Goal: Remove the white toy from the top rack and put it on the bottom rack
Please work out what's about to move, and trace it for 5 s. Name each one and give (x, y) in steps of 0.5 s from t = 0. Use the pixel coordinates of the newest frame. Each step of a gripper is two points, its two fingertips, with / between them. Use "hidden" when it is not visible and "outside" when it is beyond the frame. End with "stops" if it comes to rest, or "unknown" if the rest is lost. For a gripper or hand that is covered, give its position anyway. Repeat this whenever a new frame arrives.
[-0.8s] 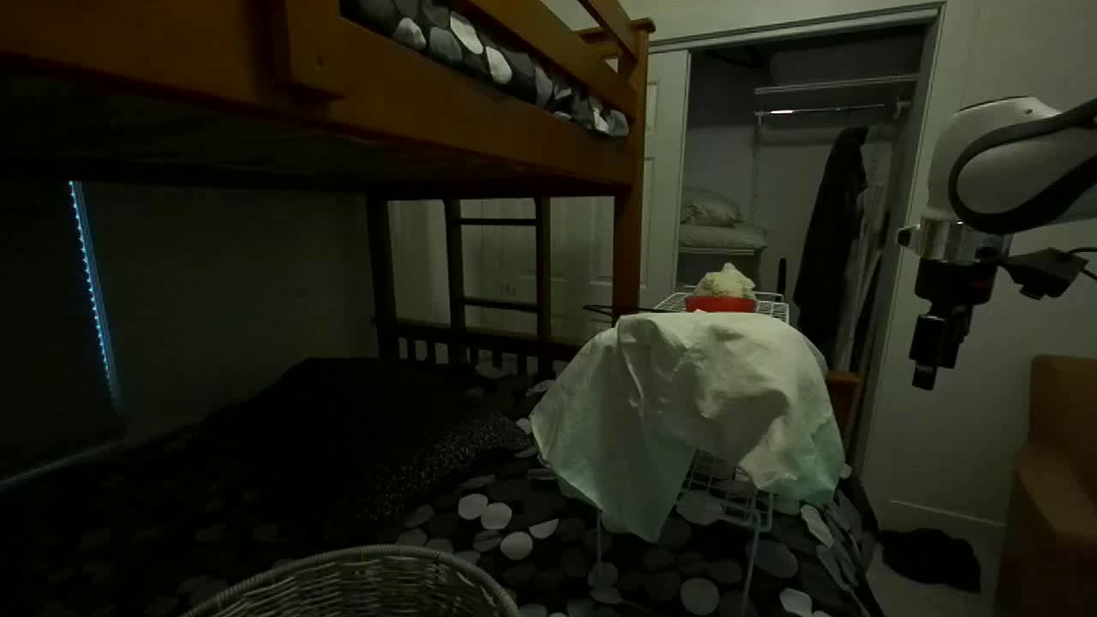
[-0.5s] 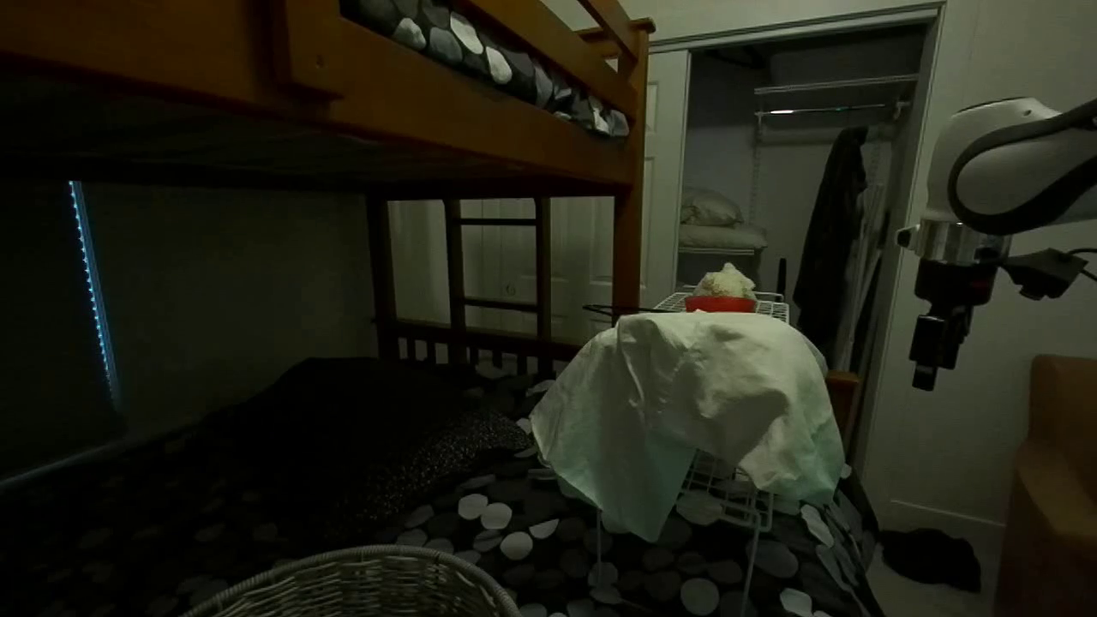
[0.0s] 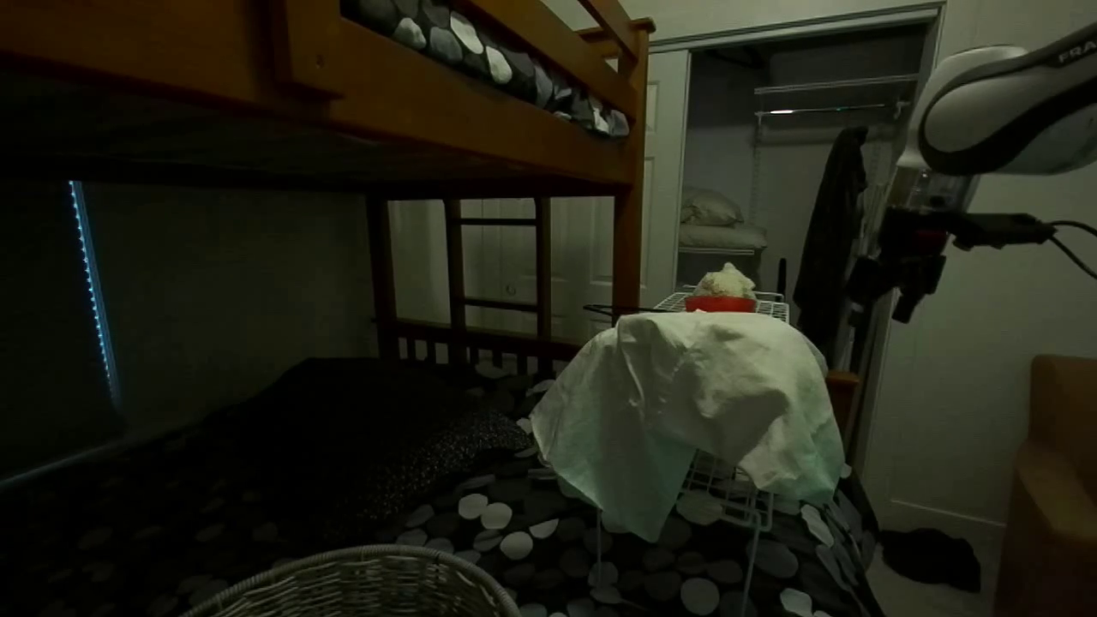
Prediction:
white plush toy: (725, 288) (725, 288) (725, 288) (725, 288) (725, 288) (725, 288) (725, 288) (761, 280) (854, 297) (881, 360) (860, 359)
gripper: (897, 322)/(858, 329) (869, 256)/(819, 250) (846, 259)/(797, 250) (792, 251)/(749, 234) (754, 277)/(714, 259) (740, 290)/(710, 278) (735, 292)/(726, 289) (771, 275)/(766, 273) (882, 269)/(876, 267) (908, 363)/(902, 361) (883, 352)/(879, 349)

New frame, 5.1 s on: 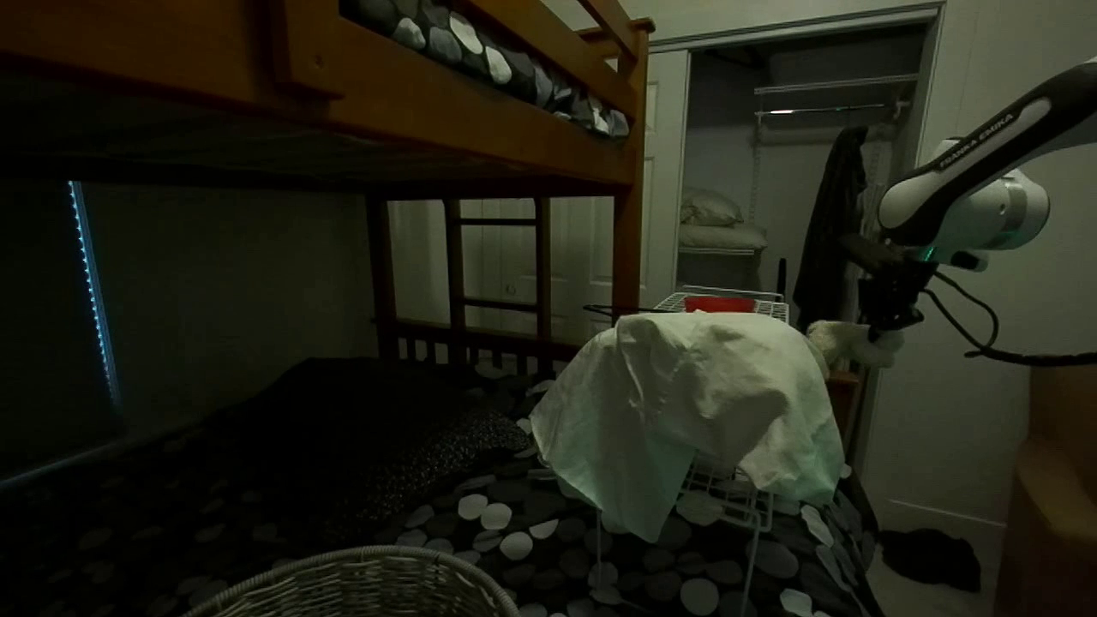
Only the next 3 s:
white plush toy: (852, 348) (807, 332) (790, 324) hidden hidden hidden hidden
gripper: (869, 341)/(865, 337) (819, 329)/(818, 325) (806, 351)/(805, 348) (810, 385)/(809, 381) (777, 353)/(775, 348) (734, 358)/(733, 353) (754, 394)/(743, 368)

